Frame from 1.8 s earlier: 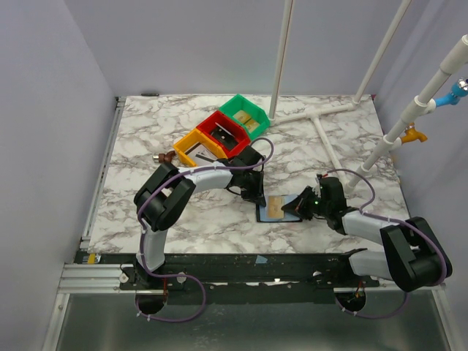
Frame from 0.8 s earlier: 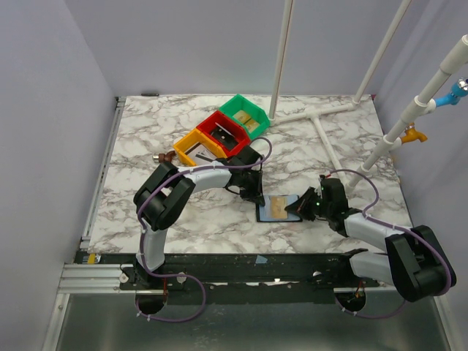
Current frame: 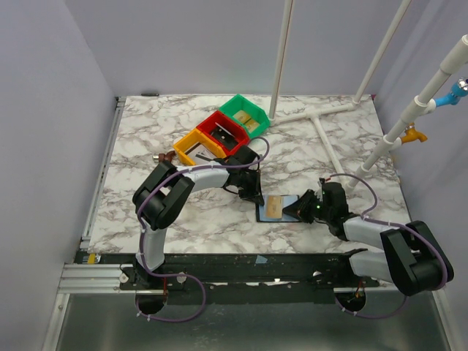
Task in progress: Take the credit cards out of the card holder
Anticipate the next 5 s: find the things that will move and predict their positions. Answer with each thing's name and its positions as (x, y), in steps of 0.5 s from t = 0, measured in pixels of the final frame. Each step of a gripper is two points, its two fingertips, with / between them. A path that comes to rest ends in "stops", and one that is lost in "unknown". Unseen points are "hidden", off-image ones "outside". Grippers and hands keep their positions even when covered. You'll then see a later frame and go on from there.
robot's left gripper: (262, 203)/(262, 203) (262, 203)/(262, 203) (262, 203)/(262, 203) (262, 203)/(262, 203) (262, 203)/(262, 203) (260, 202)/(260, 202) (258, 201)/(258, 201) (260, 201)/(261, 201) (271, 201)/(271, 202) stops

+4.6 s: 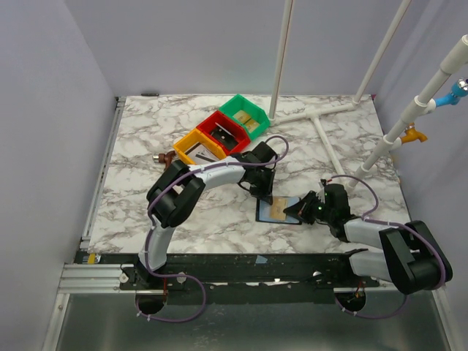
gold credit card: (278, 208) (280, 208) (284, 207) (288, 207) (291, 206) (291, 202) (288, 195) (280, 184) (274, 173) (272, 167) (271, 167)
robot's left gripper: (271, 202)/(271, 202) (267, 200)/(267, 200) (264, 197)/(264, 197) (264, 197)/(264, 197) (264, 197)/(264, 197) (261, 197)/(261, 197) (254, 185)/(269, 185) (259, 186)/(271, 181) (266, 179)/(275, 172) (273, 172)/(273, 171) (273, 172)/(273, 172)
robot's right gripper: (286, 210)/(286, 210) (287, 210)/(287, 210) (291, 209)/(291, 209) (296, 206)/(296, 206) (298, 205)/(298, 205) (298, 202)/(298, 202) (295, 196)/(295, 196) (287, 181)/(287, 181) (281, 171)/(281, 171) (279, 167)/(279, 167) (277, 160)/(286, 173)

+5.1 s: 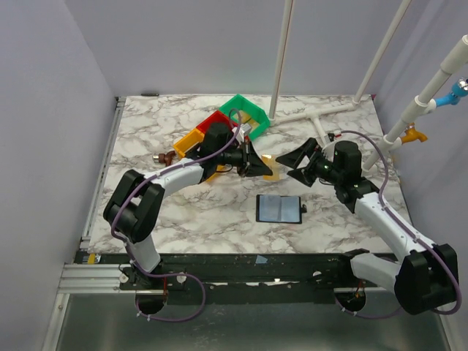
gold credit card: (271, 167) (258, 133) (250, 115) (247, 112) (246, 114) (247, 119) stops
robot's left gripper: (272, 172)/(272, 172) (260, 142)/(260, 142) (252, 117)/(252, 117) (250, 112)/(250, 112) (248, 112)/(248, 112) (241, 113)/(251, 101) (238, 105)/(248, 93) (232, 101)/(245, 88) (227, 150)/(240, 139) (235, 182)/(250, 175) (233, 190)/(248, 185)
robot's right gripper: (278, 159)/(288, 172) (282, 163)/(295, 176) (285, 164)/(298, 176) (288, 163)/(301, 175) (288, 165)/(302, 177) (289, 164)/(303, 176) (289, 164)/(303, 176) (288, 165)/(302, 176) (287, 171)/(303, 183) (285, 181)/(301, 193) (278, 188)/(296, 198)

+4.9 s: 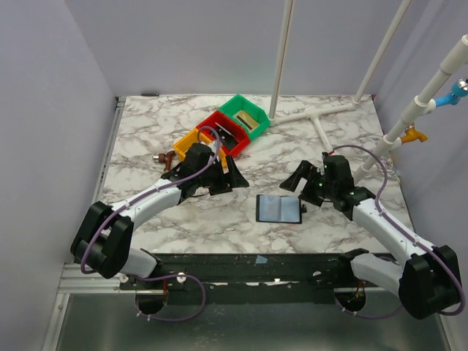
robot's left gripper: (233, 190)/(248, 184) (231, 193)/(247, 188) (231, 193)/(247, 188) (231, 195)/(247, 190) (231, 195)/(247, 190) (232, 198)/(248, 193) (242, 199)/(258, 195) (257, 199)/(270, 196) (267, 199)/(269, 198) (270, 193)/(270, 193) (270, 196)/(270, 196)
robot's right gripper: (281, 186)/(298, 196) (267, 201)/(277, 204) (265, 202)/(267, 203) (267, 207)/(267, 207) (270, 207)/(270, 207) (274, 208)/(274, 208) (281, 209)/(281, 209) stops

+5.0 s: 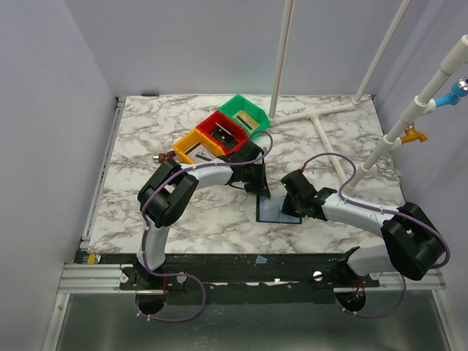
robot's left gripper: (270, 196)/(270, 196) (273, 198)/(273, 198) (274, 199)/(274, 199) (280, 205)/(280, 205) (289, 206)/(289, 206) (290, 208)/(290, 208) (290, 203)/(290, 203) (276, 197)/(276, 197) (261, 199)/(261, 199) (263, 200)/(263, 200) (267, 203)/(267, 203)
robot's right gripper: (283, 210)/(283, 210) (283, 210)/(283, 210) (284, 210)/(284, 210) (284, 199)/(284, 199) (294, 198)/(294, 198) (296, 199)/(296, 199) (296, 199)/(296, 199) (291, 199)/(291, 199) (278, 202)/(284, 204) (275, 204)/(283, 207) (279, 203)/(286, 207)

